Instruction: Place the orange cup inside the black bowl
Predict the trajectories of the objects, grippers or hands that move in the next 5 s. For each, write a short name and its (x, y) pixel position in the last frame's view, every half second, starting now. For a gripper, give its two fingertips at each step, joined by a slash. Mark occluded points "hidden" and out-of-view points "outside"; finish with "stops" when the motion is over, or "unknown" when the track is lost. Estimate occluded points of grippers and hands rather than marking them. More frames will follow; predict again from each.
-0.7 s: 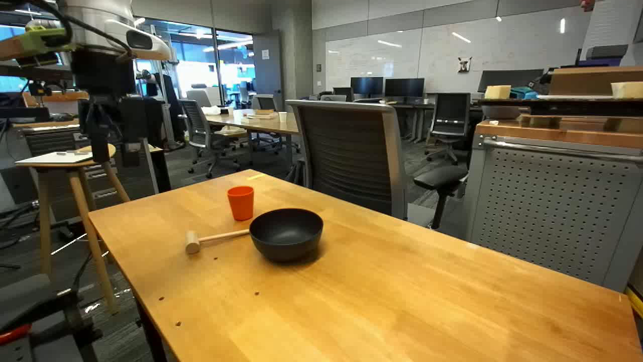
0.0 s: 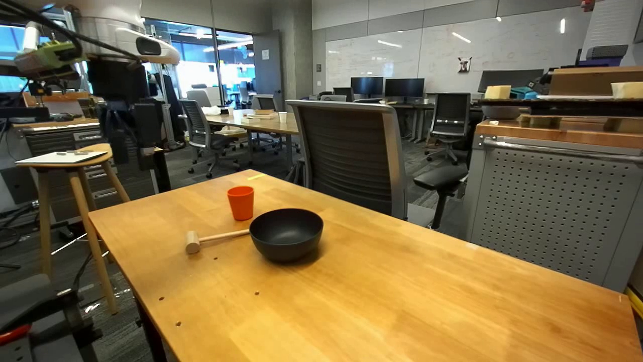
orange cup: (241, 203) (241, 203) (241, 203) (240, 203) (237, 202) (239, 196) (244, 186) (252, 179) (267, 194) (279, 216) (278, 223)
gripper: (148, 169)/(124, 164) (214, 168)/(193, 161) (243, 179)/(221, 174) (260, 191)/(239, 186) (247, 206)/(238, 201) (242, 208)/(241, 207) (251, 191)/(251, 190) (258, 182)/(257, 182) (270, 200)/(270, 199) (286, 224)/(285, 222) (266, 230)/(260, 217)

